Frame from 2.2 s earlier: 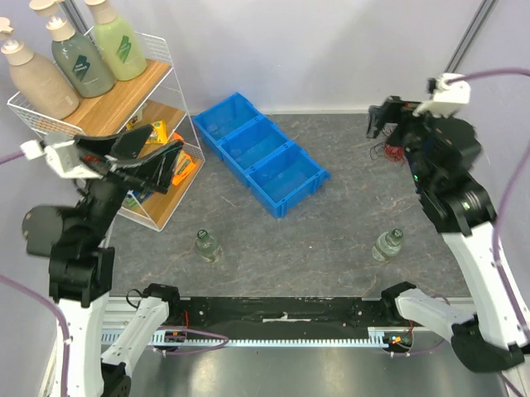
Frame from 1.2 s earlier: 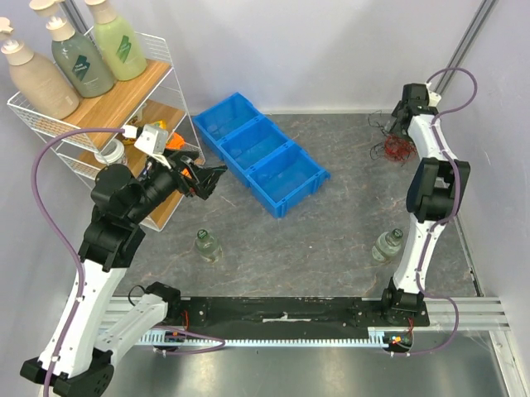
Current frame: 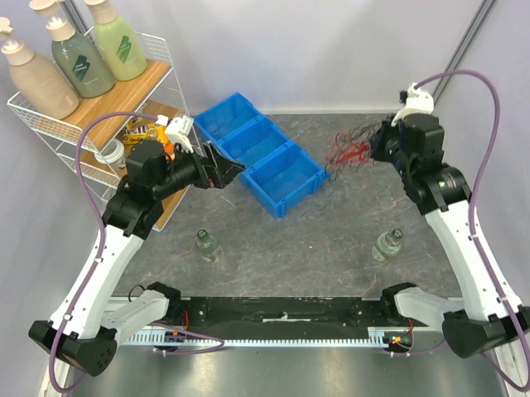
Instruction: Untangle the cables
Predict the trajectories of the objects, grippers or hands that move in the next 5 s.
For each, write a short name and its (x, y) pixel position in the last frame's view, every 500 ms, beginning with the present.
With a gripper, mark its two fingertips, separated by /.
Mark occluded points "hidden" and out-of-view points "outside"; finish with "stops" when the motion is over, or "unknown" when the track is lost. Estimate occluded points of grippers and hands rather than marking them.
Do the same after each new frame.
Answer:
red cable: (349, 151) (313, 227) (311, 244) (327, 245) (329, 245) (330, 246) (327, 243) (330, 241) (335, 242) (338, 245) (340, 245)
thin black cable: (343, 155) (305, 228) (301, 240) (311, 241) (313, 242) (314, 242) (310, 233) (282, 207) (245, 178) (224, 167) (260, 171)
thin black cable: (343, 157) (303, 232) (301, 248) (314, 251) (314, 251) (314, 251) (313, 251) (309, 248) stops
thin dark brown cable: (349, 151) (308, 233) (307, 258) (330, 266) (330, 266) (330, 266) (330, 266) (338, 265) stops
robot's left gripper: (223, 164)/(243, 166) (260, 201)/(278, 205) (271, 219)/(289, 223) (281, 233)/(299, 237) (300, 238)/(315, 243) (309, 244)/(318, 248) (310, 240)/(310, 240) (258, 176)/(258, 176) (210, 161)/(210, 161) (216, 158)/(216, 158) (272, 164)/(272, 164)
robot's right gripper: (372, 137)/(372, 137) (317, 216)/(318, 216) (316, 228)/(325, 227) (319, 237)/(327, 236) (328, 235)/(335, 234) (322, 242)/(328, 242) (322, 241)/(325, 241) (333, 238)/(333, 238) (342, 242)/(343, 243) (313, 226)/(332, 222) (307, 209)/(327, 202)

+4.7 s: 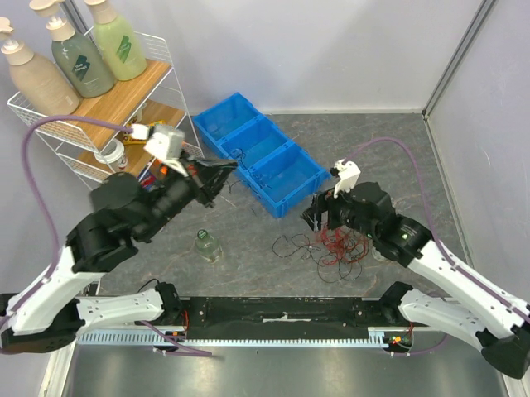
red cable: (340, 245) (340, 245) (339, 246) (339, 246) (338, 244) (337, 242) (336, 242) (335, 241) (334, 239) (333, 236) (335, 240)
thin black cable: (238, 172) (276, 170) (283, 178) (283, 184) stops
thin black cable: (305, 248) (305, 248) (305, 248) (305, 248) (305, 250) (306, 253) (307, 255) (308, 256) (305, 253) (299, 241) (291, 233)
robot's left gripper: (239, 162)/(239, 162) (281, 155)/(281, 155) (278, 156)/(278, 156) (272, 181)/(290, 182) (290, 239)/(306, 246) (286, 239)/(304, 245) (269, 240)/(287, 246) (262, 245)/(280, 253) (273, 238)/(273, 238) (262, 194)/(262, 194) (249, 188)/(249, 188)
robot's right gripper: (302, 213)/(322, 204) (313, 220)/(333, 214) (323, 224)/(344, 219) (319, 239)/(339, 234) (321, 255)/(341, 253) (324, 255)/(344, 254) (320, 249)/(338, 246) (313, 250)/(330, 248) (317, 252)/(333, 252) (328, 257)/(336, 258) (316, 230)/(337, 231)

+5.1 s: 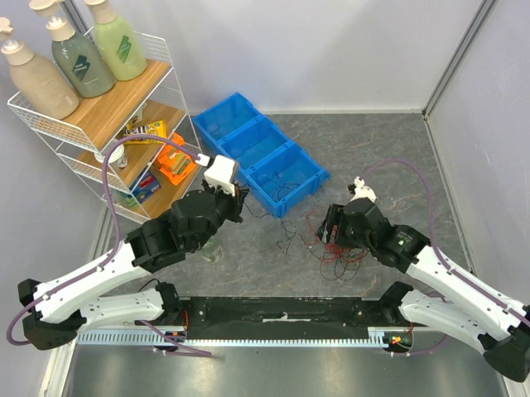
red cable: (336, 242) (330, 236) (330, 230) (330, 224) (328, 223) (321, 228) (313, 234) (297, 251) (292, 260) (294, 260) (316, 252)
thin black cable: (289, 231) (287, 230) (264, 214) (240, 197) (222, 185) (214, 178) (214, 172) (303, 170) (341, 184) (345, 211) (356, 216)
thin dark brown cable: (340, 263) (340, 263) (339, 257) (338, 252) (333, 248) (321, 246) (308, 246) (299, 259) (297, 265) (301, 265) (326, 262)
robot's left gripper: (247, 188)/(247, 188) (244, 186)/(244, 186) (190, 146)/(190, 146) (78, 104)/(78, 104) (66, 77)/(66, 77) (56, 61)/(56, 61) (54, 59)/(54, 59) (205, 57)/(205, 57) (338, 121)/(338, 121) (324, 132)/(347, 137) (276, 161)/(290, 169)
robot's right gripper: (318, 233)/(338, 236) (324, 254)/(340, 259) (335, 250)/(335, 250) (330, 241)/(330, 241) (324, 237)/(343, 238) (295, 228)/(313, 217) (272, 237)/(284, 224) (284, 222)/(284, 222) (304, 244)/(304, 244) (316, 238)/(316, 238) (328, 212)/(328, 212)

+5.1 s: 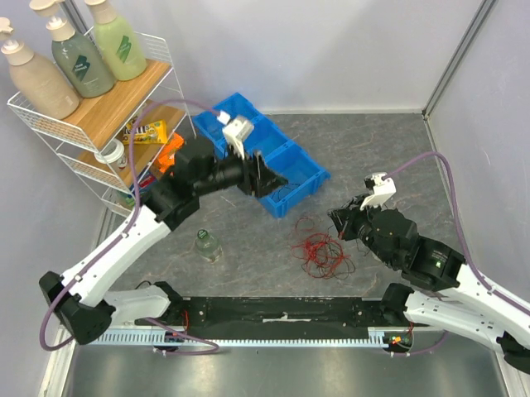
red cable: (320, 251) (327, 249) (325, 249) (305, 250) (290, 252) (283, 253) (279, 254) stops
thin black cable: (358, 217) (354, 213) (354, 203) (368, 175) (380, 156) (356, 159) (341, 167) (333, 181) (304, 175) (296, 179) (297, 187)
thin dark brown cable: (330, 261) (332, 262) (326, 264) (306, 269) (294, 273) (292, 271) stops
robot's left gripper: (274, 172)/(288, 180) (309, 224)/(323, 237) (319, 239)/(323, 242) (292, 253)/(292, 253) (276, 255)/(276, 255) (260, 250)/(271, 255) (254, 205)/(274, 217) (274, 180)/(295, 197) (286, 169)/(307, 191) (273, 164)/(296, 180) (291, 174)/(294, 177)
robot's right gripper: (329, 210)/(329, 210) (332, 203)/(332, 203) (329, 183)/(329, 183) (358, 129)/(358, 129) (400, 68)/(400, 68) (382, 24)/(382, 24) (333, 97)/(333, 97) (323, 111)/(323, 111) (284, 130)/(284, 130) (262, 142)/(262, 142) (259, 147)/(259, 147)

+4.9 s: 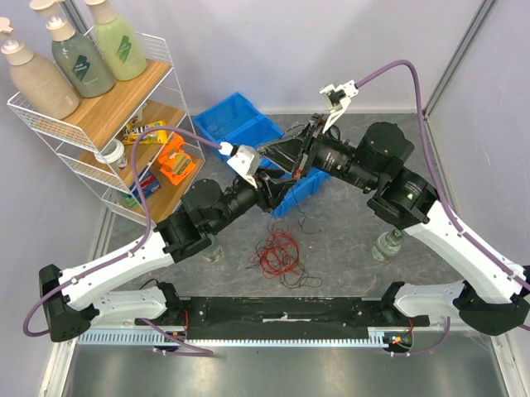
thin black cable: (298, 187) (294, 187) (300, 187) (296, 184) (292, 182) (294, 150) (293, 163) (295, 175) (293, 178) stops
robot's left gripper: (287, 171)/(295, 178) (273, 184)/(292, 202) (286, 174)/(306, 192) (305, 177)/(307, 178) (285, 137)/(285, 137) (286, 114)/(286, 114) (281, 140)/(281, 140) (273, 165)/(273, 165) (261, 171)/(275, 173) (257, 178)/(275, 181) (250, 205)/(269, 214)
robot's right gripper: (258, 147)/(258, 147) (270, 145)/(270, 145) (275, 133)/(275, 133) (275, 132)/(275, 132) (306, 174)/(335, 170) (320, 199)/(346, 191) (337, 193)/(367, 189) (331, 196)/(361, 192) (312, 200)/(342, 196) (317, 195)/(336, 202) (318, 187)/(328, 198)

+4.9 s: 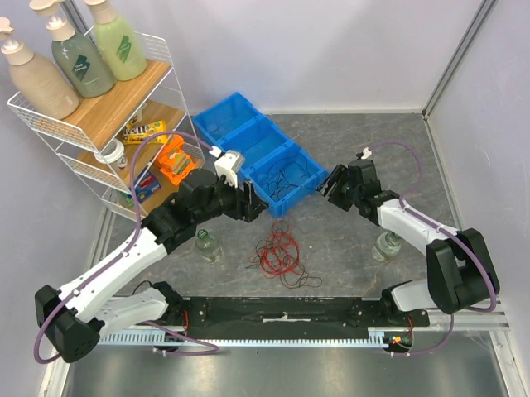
robot's left gripper: (251, 198)/(267, 204) (253, 209)/(271, 216) stops
robot's right gripper: (317, 190)/(330, 199) (316, 188)/(323, 199) (309, 194)/(319, 195) (324, 182)/(335, 187) (310, 177)/(316, 185) (307, 179)/(307, 179) (310, 183)/(313, 188) (311, 181)/(318, 189) (314, 182)/(315, 183) (316, 183)/(316, 183) (296, 168)/(296, 168)

